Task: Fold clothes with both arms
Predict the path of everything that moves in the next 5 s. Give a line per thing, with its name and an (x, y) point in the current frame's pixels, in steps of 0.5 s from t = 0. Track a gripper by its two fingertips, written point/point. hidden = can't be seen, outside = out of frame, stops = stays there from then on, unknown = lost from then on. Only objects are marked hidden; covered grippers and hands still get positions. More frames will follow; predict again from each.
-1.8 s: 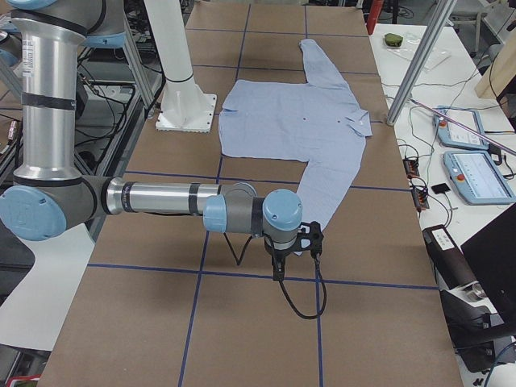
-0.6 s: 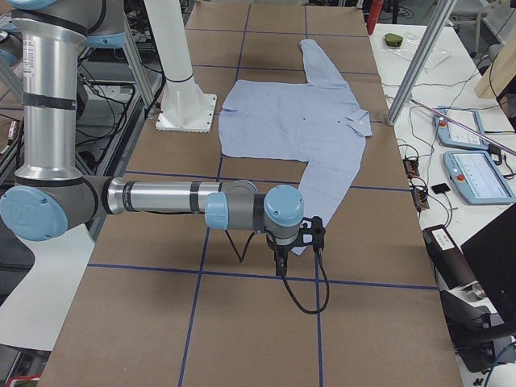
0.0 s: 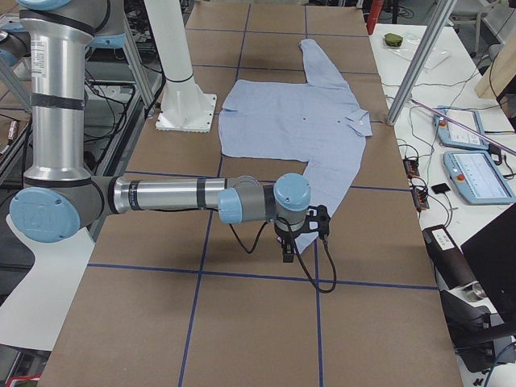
robot's right gripper: (286, 229)/(286, 257) (287, 223)/(286, 247) (285, 231)/(287, 254) (284, 229)/(286, 251) (283, 225)/(285, 247) (282, 231)/(283, 248) (281, 235)/(282, 248) (282, 235)/(283, 246) stops

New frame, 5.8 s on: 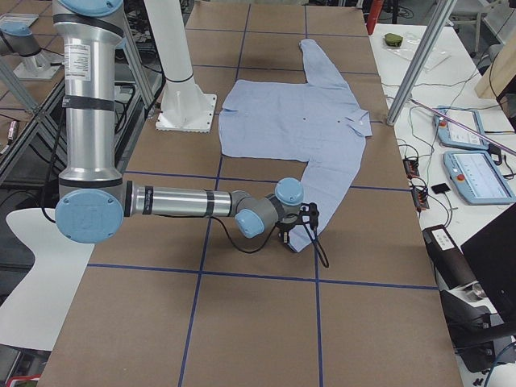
light blue long-sleeved shirt: (304, 132) (303, 130) (303, 127) (302, 124) (300, 121) stops
robot's right gripper: (283, 234)/(283, 234) (284, 212)/(284, 212) (300, 166)/(300, 166) (319, 116)/(319, 116) (330, 91)/(330, 91) (332, 81)/(332, 81) (327, 80)/(327, 80) (319, 81)/(319, 81) (312, 81)/(312, 81) stops

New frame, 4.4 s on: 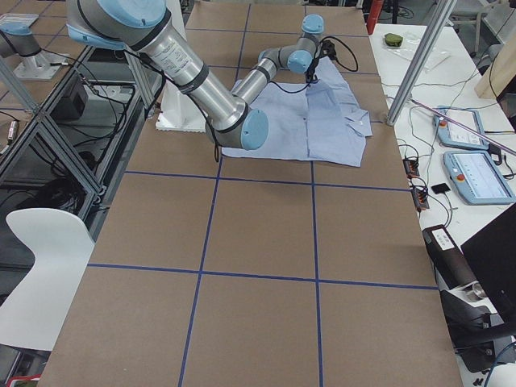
robot's left gripper: outside/(305, 1) outside/(305, 1) outside/(305, 1) outside/(305, 1) (308, 1)/(307, 8) (305, 18)/(306, 24) (302, 32)/(305, 36) (304, 36)/(307, 40) stops
robot's right gripper: (308, 82)/(308, 82) (311, 83)/(311, 83) (310, 79)/(311, 82) (305, 68)/(310, 80) (304, 64)/(308, 77) (303, 80)/(308, 93) (304, 94)/(309, 108) stops

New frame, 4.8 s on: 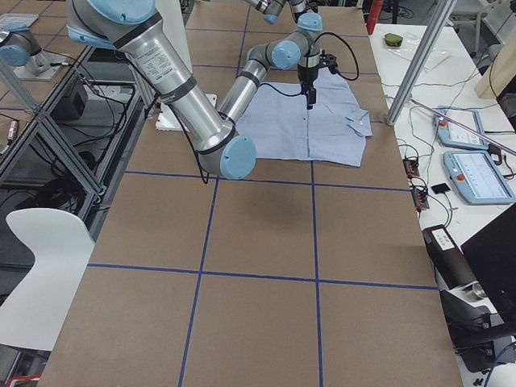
robot's left gripper: (305, 40)/(307, 42) (306, 40)/(307, 42) (307, 41)/(307, 42) (307, 41)/(307, 41) (310, 40)/(310, 40) (321, 35)/(321, 36) (328, 40)/(328, 40) (332, 54)/(332, 54) (332, 63)/(332, 63) (325, 72)/(325, 72) (316, 93)/(316, 93)
robot's right gripper: (304, 95)/(309, 109) (304, 96)/(309, 110) (303, 96)/(309, 109) (303, 96)/(309, 110) (301, 101)/(307, 115) (298, 115)/(303, 130) (293, 134)/(299, 151) (289, 150)/(295, 168) (288, 152)/(294, 171) stops

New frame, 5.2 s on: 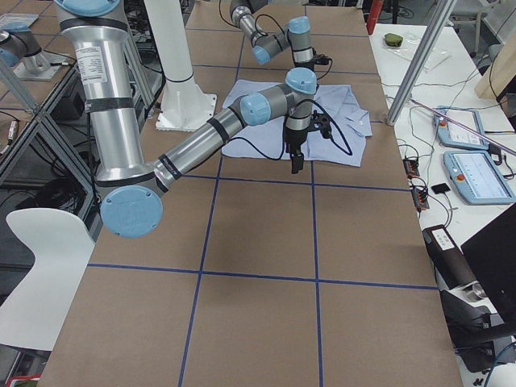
robot's left gripper: (310, 105)/(310, 105) (304, 118)/(304, 118) (297, 117)/(304, 119) (290, 101)/(297, 104) (285, 73)/(288, 77) (282, 60)/(283, 65) (279, 56)/(281, 60) stops
robot's right gripper: (289, 153)/(294, 172) (288, 152)/(293, 172) (287, 151)/(293, 170) (288, 141)/(292, 161) (276, 138)/(277, 157) (254, 138)/(253, 156) (232, 137)/(230, 153) (227, 143)/(224, 159) (226, 147)/(223, 161) (225, 149)/(223, 158) (224, 150)/(223, 156)

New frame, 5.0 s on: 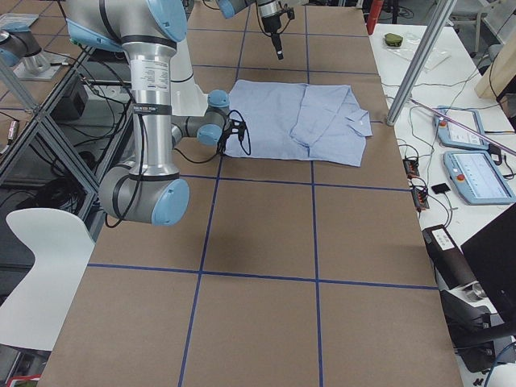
robot's left gripper: (279, 55)/(281, 60) (279, 55)/(281, 60) (276, 57)/(278, 63) (262, 64)/(263, 72) (251, 72)/(253, 79) (245, 77)/(247, 84) (243, 79)/(244, 86) stops
robot's right gripper: (224, 149)/(223, 156) (224, 151)/(223, 152) (225, 147)/(225, 147) (228, 140)/(228, 141) (230, 135)/(230, 135) stops

